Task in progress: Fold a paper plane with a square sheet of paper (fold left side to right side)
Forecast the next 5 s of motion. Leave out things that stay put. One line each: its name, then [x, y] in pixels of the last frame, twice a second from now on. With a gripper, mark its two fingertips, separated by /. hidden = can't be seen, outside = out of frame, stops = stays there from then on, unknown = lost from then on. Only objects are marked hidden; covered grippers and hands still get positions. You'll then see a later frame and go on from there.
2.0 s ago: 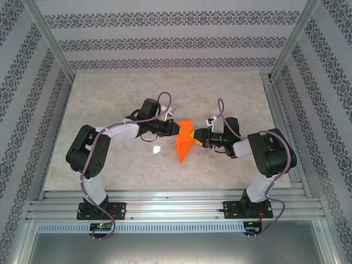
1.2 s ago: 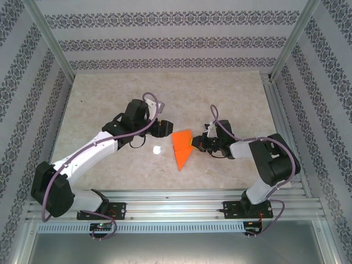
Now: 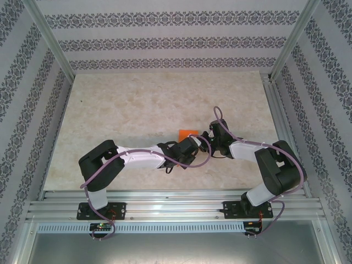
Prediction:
orange folded paper: [186, 145] [188, 144] [183, 144] [176, 138] stops
robot's left gripper: [184, 152]/[190, 158] [186, 155]/[187, 155] [181, 155]/[181, 155] [175, 147]/[175, 147] [176, 148]/[176, 148] [176, 148]/[176, 148] [177, 149]/[180, 150] [177, 144]/[185, 148] [177, 142]/[186, 150] [179, 147]/[180, 148] [176, 147]/[176, 147]
robot's right gripper: [193, 144]/[193, 144] [193, 143]/[195, 146] [206, 132]/[210, 136] [199, 133]/[203, 136] [186, 130]/[191, 134] [184, 130]/[188, 134] [185, 133]/[185, 133] [184, 135]/[184, 135] [184, 135]/[184, 135] [184, 135]/[184, 135] [192, 125]/[195, 129]

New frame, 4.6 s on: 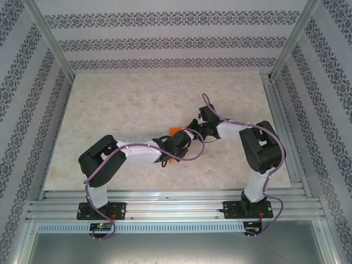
orange folded paper: [178, 140] [177, 140] [174, 137] [173, 135] [171, 133] [170, 131] [169, 131] [170, 131] stops
robot's left gripper: [179, 147]/[180, 148] [174, 145]/[174, 145] [175, 143]/[176, 143] [174, 138]/[174, 138] [171, 137]/[171, 137] [169, 136]/[169, 136] [169, 136]/[169, 136] [169, 136]/[169, 136] [169, 136]/[169, 136] [170, 134]/[170, 134] [170, 132]/[170, 132]
robot's right gripper: [184, 134]/[184, 134] [195, 126]/[198, 129] [193, 134]/[193, 134] [188, 132]/[189, 132] [182, 126]/[182, 126] [182, 125]/[182, 125] [180, 121]/[181, 121] [181, 123]/[181, 123] [182, 123]/[182, 123] [182, 123]/[182, 123] [187, 121]/[190, 124]

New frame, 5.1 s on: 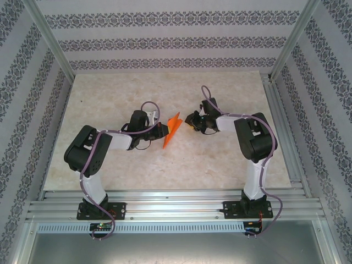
orange folded paper: [172, 128] [171, 129] [171, 129] [171, 127] [171, 125] [175, 128] [177, 141] [178, 142] [180, 137] stops
robot's left gripper: [170, 131]/[170, 131] [170, 131]/[170, 131] [170, 133]/[170, 133] [169, 132]/[170, 132] [169, 131]/[169, 131] [174, 130]/[174, 130] [178, 147]/[178, 147] [181, 146]/[181, 146] [182, 140]/[183, 140] [183, 144]/[183, 143] [183, 141]/[187, 140]
robot's right gripper: [185, 122]/[188, 124] [180, 122]/[180, 123] [179, 124]/[180, 124] [180, 124]/[180, 124] [180, 123]/[183, 124] [196, 122]/[200, 125] [194, 132]/[196, 134] [189, 133]/[192, 135] [189, 131]/[192, 134] [190, 126]/[193, 129] [190, 126]/[194, 129]

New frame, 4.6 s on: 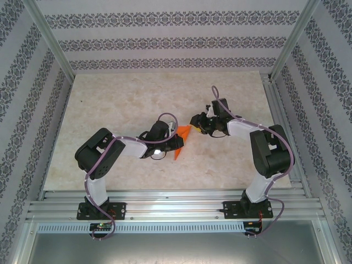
orange folded paper: [181, 139] [183, 138] [183, 137] [183, 137] [184, 137] [184, 138] [183, 138] [181, 137] [179, 135] [175, 134] [178, 131]
robot's left gripper: [183, 143]/[184, 143] [182, 139]/[188, 139] [179, 134]/[186, 134] [188, 138]/[197, 142] [186, 136]/[195, 140] [190, 138]/[190, 138] [187, 136]/[187, 136] [186, 135]/[186, 135] [183, 133]/[183, 133] [180, 132]/[180, 132] [181, 127]/[181, 127]
robot's right gripper: [189, 124]/[193, 127] [190, 126]/[193, 129] [189, 127]/[193, 130] [189, 127]/[190, 128] [189, 127]/[190, 128] [189, 127]/[191, 128] [202, 122]/[205, 124] [197, 127]/[198, 128] [190, 129]/[191, 130] [187, 126]/[188, 126] [186, 121]/[186, 122]

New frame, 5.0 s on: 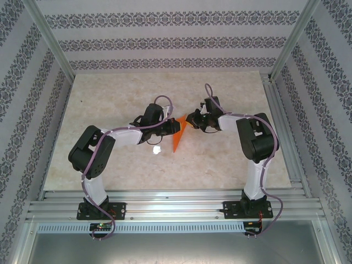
robot's left gripper: [181, 127]/[181, 127] [181, 127]/[181, 127] [180, 129]/[180, 129] [177, 131]/[177, 131] [175, 133]/[175, 132] [176, 133]/[176, 133] [176, 134]/[177, 133] [177, 132]/[177, 132] [178, 134]/[178, 134] stops

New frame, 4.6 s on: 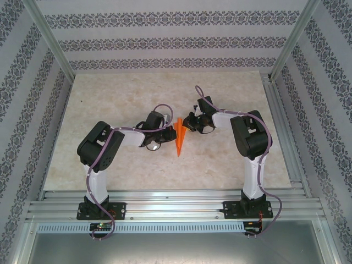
robot's right gripper: [182, 126]/[183, 127] [182, 126]/[183, 127] [182, 126]/[183, 127] [182, 126]/[183, 127] [182, 126]/[183, 127] [182, 126]/[183, 127] [186, 120]/[189, 122] [179, 124]/[181, 125] stops

